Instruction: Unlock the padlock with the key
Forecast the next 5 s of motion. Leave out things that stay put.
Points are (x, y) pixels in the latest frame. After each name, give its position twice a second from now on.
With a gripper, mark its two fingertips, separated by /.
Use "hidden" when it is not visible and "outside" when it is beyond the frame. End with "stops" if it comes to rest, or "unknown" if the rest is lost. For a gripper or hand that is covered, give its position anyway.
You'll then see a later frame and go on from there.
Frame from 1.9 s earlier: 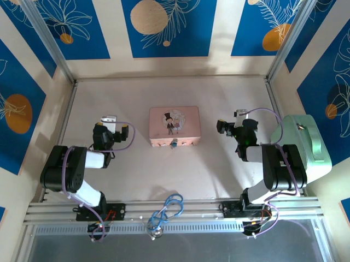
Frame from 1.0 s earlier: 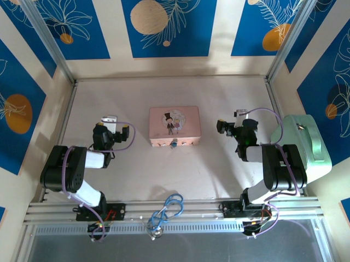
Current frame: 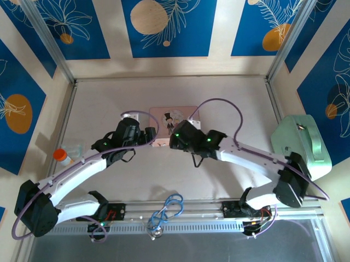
robot's left gripper: (137, 130)/(152, 129) (143, 139)/(153, 136) (143, 143)/(152, 139) (143, 144)/(152, 140) (145, 144)/(154, 141) (146, 145)/(154, 141) (147, 146)/(155, 143) (148, 149)/(156, 144) (156, 154)/(165, 149) (162, 153)/(166, 151) (167, 154)/(171, 152)
robot's right gripper: (175, 134)/(191, 139) (169, 139)/(179, 141) (170, 138)/(180, 140) (169, 138)/(178, 140) (170, 139)/(178, 141) (171, 139)/(177, 141) (171, 138)/(177, 140) (174, 139)/(178, 140) (173, 141)/(177, 142) stops

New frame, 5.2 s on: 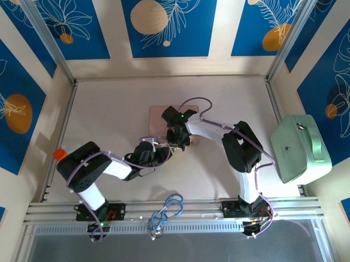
robot's left gripper: (170, 153)/(173, 151) (174, 152)/(177, 150) (172, 151)/(177, 149) (174, 150)/(178, 148) (175, 150)/(176, 150) (176, 149)/(180, 147) (177, 148)/(177, 148) stops
robot's right gripper: (172, 142)/(175, 143) (173, 142)/(176, 142) (172, 141)/(176, 142) (172, 141)/(175, 142) (173, 141)/(176, 142) (173, 140)/(176, 141) (171, 139)/(178, 142) (171, 133)/(180, 138) (171, 136)/(179, 140) stops

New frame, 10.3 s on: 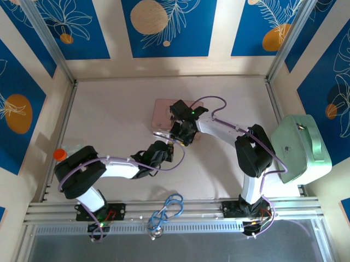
robot's left gripper: (173, 144)/(173, 144) (185, 145)/(185, 145) (174, 137)/(178, 138) (141, 132)/(155, 128) (142, 129)/(154, 124) (149, 124)/(159, 120) (152, 127)/(158, 124) (152, 128)/(158, 126) (153, 130)/(157, 128) (152, 134)/(156, 132) (149, 130)/(157, 126)
robot's right gripper: (172, 134)/(179, 139) (176, 124)/(183, 131) (175, 128)/(183, 134) (174, 132)/(184, 135) (172, 133)/(182, 135) (175, 132)/(185, 134) (173, 133)/(183, 134) (174, 135)/(182, 136) (177, 135)/(179, 135) stops

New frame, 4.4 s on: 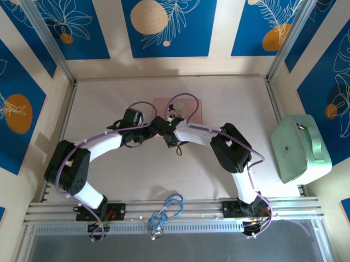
robot's left gripper: (152, 134)/(156, 131) (150, 133)/(158, 129) (151, 125)/(158, 121) stops
robot's right gripper: (178, 136)/(180, 136) (178, 136)/(179, 136) (177, 135)/(180, 135) (173, 135)/(178, 135) (173, 135)/(176, 135) (176, 135)/(178, 134) (174, 133)/(178, 133) (178, 133)/(181, 133) (181, 134)/(182, 134) (177, 130)/(177, 130) (173, 130)/(174, 130)

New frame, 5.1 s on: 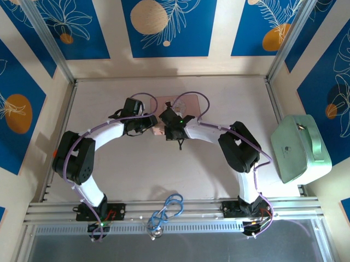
robot's right gripper: (172, 130)/(174, 131) (179, 126)/(187, 128) (176, 131)/(182, 133) (174, 128)/(182, 130) (173, 129)/(180, 130) (175, 129)/(182, 130) (175, 129)/(182, 130) (174, 129)/(181, 129) (177, 127)/(187, 131) (173, 128)/(181, 131) (172, 127)/(180, 129)

